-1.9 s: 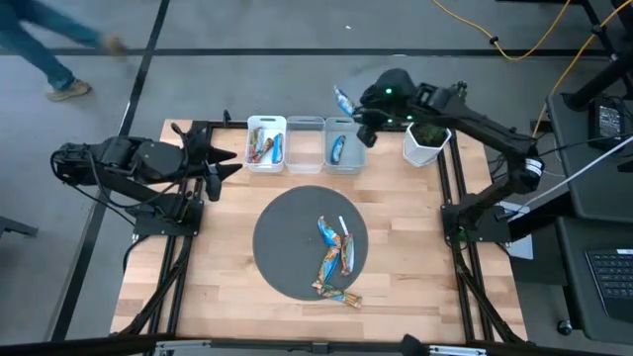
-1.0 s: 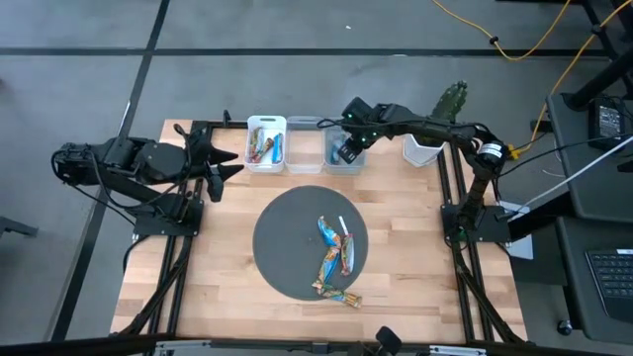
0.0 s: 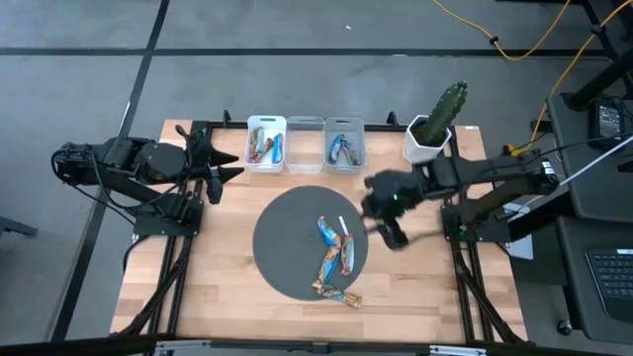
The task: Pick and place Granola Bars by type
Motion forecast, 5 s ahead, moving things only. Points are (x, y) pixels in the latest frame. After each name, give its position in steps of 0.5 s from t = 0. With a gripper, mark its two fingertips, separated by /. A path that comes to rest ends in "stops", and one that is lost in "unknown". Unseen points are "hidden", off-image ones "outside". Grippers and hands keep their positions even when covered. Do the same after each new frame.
red and silver granola bar: (347, 254) hidden hidden hidden hidden hidden (343, 151) (330, 121) (316, 109) (305, 137) (305, 147)
robot's right gripper: (365, 233)/(361, 221) (366, 258)/(356, 248) (358, 260)/(344, 248) (348, 263)/(336, 252) (355, 255)/(352, 252) (344, 226)/(344, 224) (348, 190)/(348, 187) (325, 124)/(326, 122) (311, 115)/(312, 113) (301, 140)/(301, 138) (300, 141)/(301, 135)

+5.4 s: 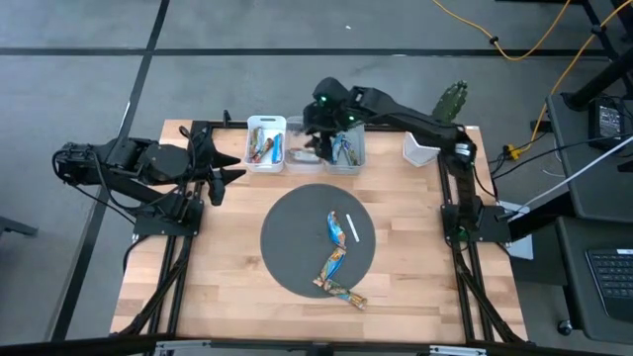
blue and orange granola bar: (336, 229) (336, 229) (336, 229) (336, 229) (336, 229) (337, 229) (338, 230) (344, 220) (357, 202) (356, 188) (344, 178)
robot's left gripper: (241, 162)/(246, 171) (241, 161)/(246, 171) (241, 161)/(246, 171) (242, 162)/(246, 172) (243, 163)/(248, 173) (246, 166)/(250, 176) (246, 165)/(250, 175) (246, 166)/(250, 176) (246, 166)/(250, 176) (247, 166)/(252, 176) (269, 168)/(274, 178)
robot's right gripper: (305, 148)/(306, 137) (351, 200)/(347, 191) (341, 208)/(343, 200) (333, 218)/(340, 210) (328, 221)/(340, 210) (328, 224)/(341, 212) (332, 221)/(337, 216) (332, 209)/(333, 207) (353, 191)/(354, 189) (339, 176)/(339, 174) (314, 173)/(313, 171)

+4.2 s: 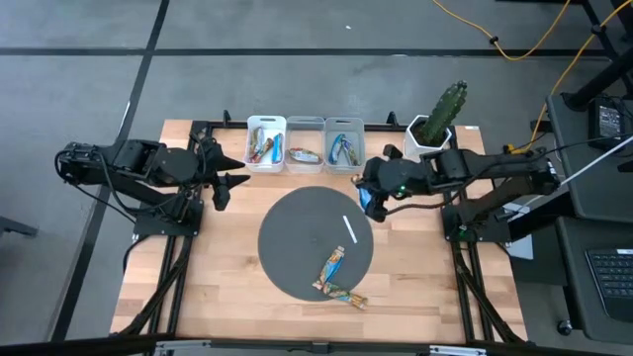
blue and orange granola bar: (363, 195) (351, 184) (339, 174) (329, 164) (326, 158) (323, 151) (325, 142) (332, 123) (345, 92) (341, 94) (330, 106)
robot's left gripper: (246, 166)/(250, 176) (254, 167)/(258, 177) (278, 167)/(283, 176) (285, 160)/(290, 170) (278, 135)/(285, 146) (264, 110)/(272, 119) (261, 101)/(270, 110) (240, 77)/(251, 85) (210, 47)/(223, 53) (217, 43)/(229, 49) (219, 45)/(231, 52)
robot's right gripper: (358, 186)/(359, 184) (321, 166)/(321, 164) (314, 171)/(314, 168) (319, 154)/(318, 152) (315, 149)/(314, 147) (315, 141)/(315, 139) (314, 135)/(314, 133) (322, 115)/(322, 113) (341, 77)/(342, 75) (341, 76)/(342, 74) (326, 97)/(326, 95)

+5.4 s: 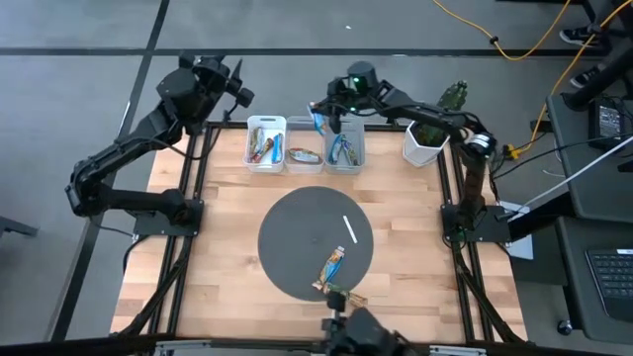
blue and orange granola bar: (316, 119) (309, 123) (310, 130) (311, 133) (310, 134) (309, 136) (308, 138) (306, 141) (306, 142) (307, 137) (307, 136)
robot's left gripper: (228, 51)/(240, 59) (239, 61)/(250, 69) (242, 64)/(253, 72) (244, 65)/(255, 74) (244, 65)/(255, 74) (226, 59)/(238, 67) (205, 53)/(217, 60) stops
robot's right gripper: (311, 111)/(311, 110) (302, 114)/(303, 113) (304, 125)/(305, 124) (304, 126)/(304, 125) (304, 126)/(304, 125) (302, 129)/(302, 128) (304, 129)/(304, 127) (300, 137)/(300, 136) (299, 137)/(300, 135) (303, 128)/(303, 127) (302, 127)/(304, 123)

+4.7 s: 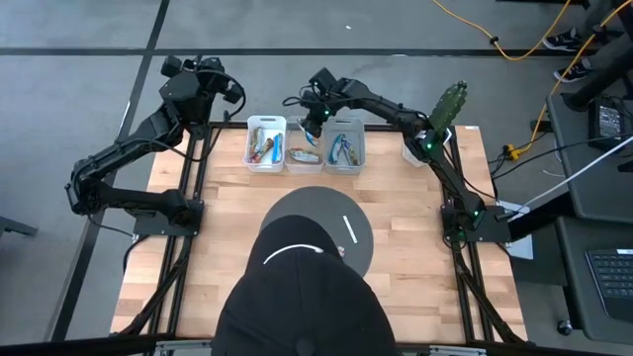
red and silver granola bar: (305, 155) (305, 155) (305, 155) (305, 155) (305, 155) (305, 156) (304, 157) (302, 132) (300, 106) (293, 104) (284, 108)
robot's left gripper: (203, 51)/(216, 58) (205, 51)/(218, 58) (212, 52)/(225, 59) (214, 52)/(226, 59) (216, 52)/(229, 59) (217, 52)/(230, 59) (217, 53)/(229, 59) (214, 51)/(227, 57) (213, 60)/(226, 66) (256, 91)/(265, 107) (265, 91)/(275, 108)
robot's right gripper: (303, 126)/(303, 125) (304, 130)/(307, 123) (297, 134)/(300, 124) (297, 140)/(299, 130) (298, 153)/(300, 143) (302, 160)/(304, 151) (302, 157)/(302, 155) (298, 136)/(298, 136) (307, 97)/(307, 97) (300, 106)/(300, 106) (284, 105)/(284, 104)

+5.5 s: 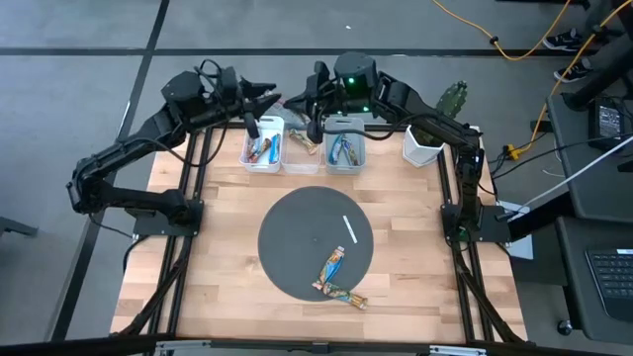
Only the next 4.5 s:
red and silver granola bar: (284, 109) (278, 108) (272, 107) (266, 106) (251, 118) (254, 143) stops
robot's left gripper: (275, 85)/(280, 94) (279, 95)/(280, 97) (278, 97)/(278, 98) (263, 89)/(264, 90) (252, 103)/(252, 104) (261, 121)/(262, 121) (256, 118)/(262, 126) (259, 117)/(262, 128) (237, 122)/(239, 134) (243, 122)/(247, 132)
robot's right gripper: (284, 106)/(285, 106) (285, 105)/(285, 104) (287, 98)/(287, 97) (307, 102)/(308, 97) (364, 108)/(367, 103) (365, 127)/(368, 122) (358, 137)/(361, 132) (349, 200)/(348, 194) (344, 231)/(342, 226) (350, 251)/(343, 241)

